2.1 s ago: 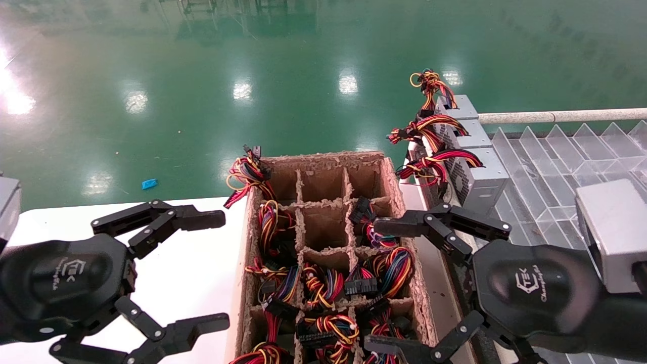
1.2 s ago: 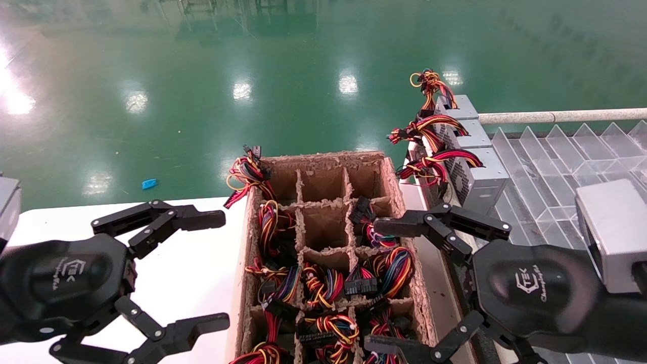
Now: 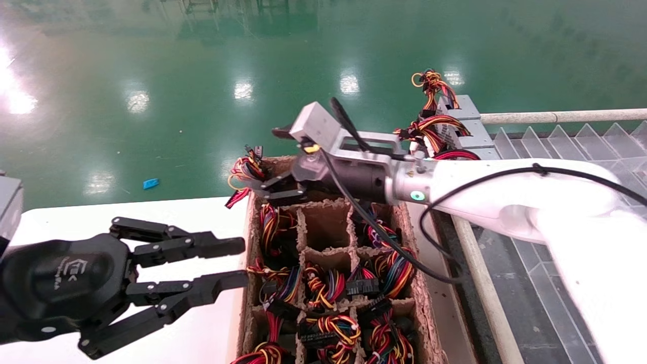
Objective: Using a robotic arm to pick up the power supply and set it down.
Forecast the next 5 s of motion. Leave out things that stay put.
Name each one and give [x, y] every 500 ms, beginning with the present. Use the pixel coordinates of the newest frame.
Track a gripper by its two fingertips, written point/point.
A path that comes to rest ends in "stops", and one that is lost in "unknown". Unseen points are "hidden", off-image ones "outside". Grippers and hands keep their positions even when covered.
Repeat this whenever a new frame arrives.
grey power supply with coloured cables: [264, 185] [264, 185] [264, 185] [264, 185] [264, 185] [267, 175] [274, 127] [339, 73] [432, 67] [526, 62] [524, 84]
robot's left gripper: [244, 282]/[241, 243] [245, 266]/[245, 257] stops
robot's right gripper: [249, 181]/[272, 141] [241, 185]/[266, 149] [241, 187]/[265, 156] [245, 183]/[260, 163] [246, 176]/[252, 169] [232, 110]/[236, 102] [254, 25]/[255, 13] outside outside outside [575, 16]/[580, 5]

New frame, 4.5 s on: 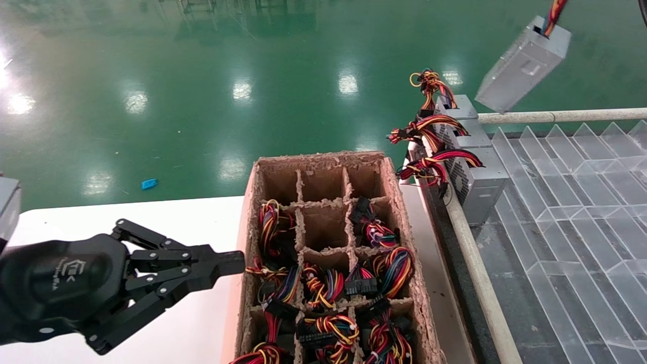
grey power supply with coloured cables: [526, 62] [524, 84] [522, 105] [520, 110] [521, 107] [521, 109] [508, 111] [501, 113] [497, 112] [491, 112] [487, 113]
robot's right gripper: outside [575, 16]/[580, 5] [546, 37]/[550, 28] [547, 31]/[551, 23] [554, 33]/[557, 25] [559, 38]/[562, 29] [522, 46]/[524, 38] [497, 65]/[499, 58] [492, 61]/[496, 51] [478, 57]/[491, 34] [456, 43]/[485, 2]

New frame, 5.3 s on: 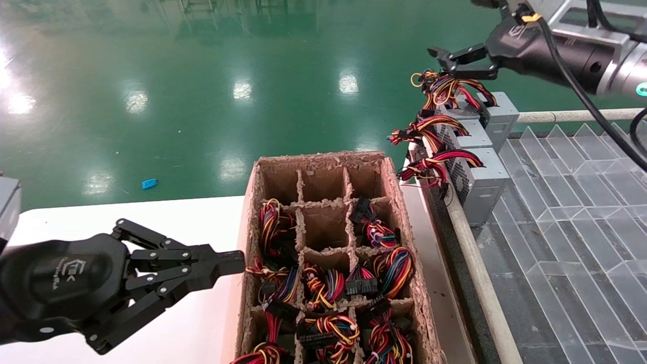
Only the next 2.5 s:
robot's left gripper: [245, 264]/[245, 259] [245, 265]/[245, 258] [245, 277]/[243, 248] [237, 301]/[234, 230] [228, 317]/[226, 221] [226, 320]/[224, 219]
robot's right gripper: [435, 56]/[467, 13] [405, 94]/[435, 51] [390, 150]/[414, 101] [384, 257]/[396, 186] outside/[387, 263] [387, 352]/[388, 254]

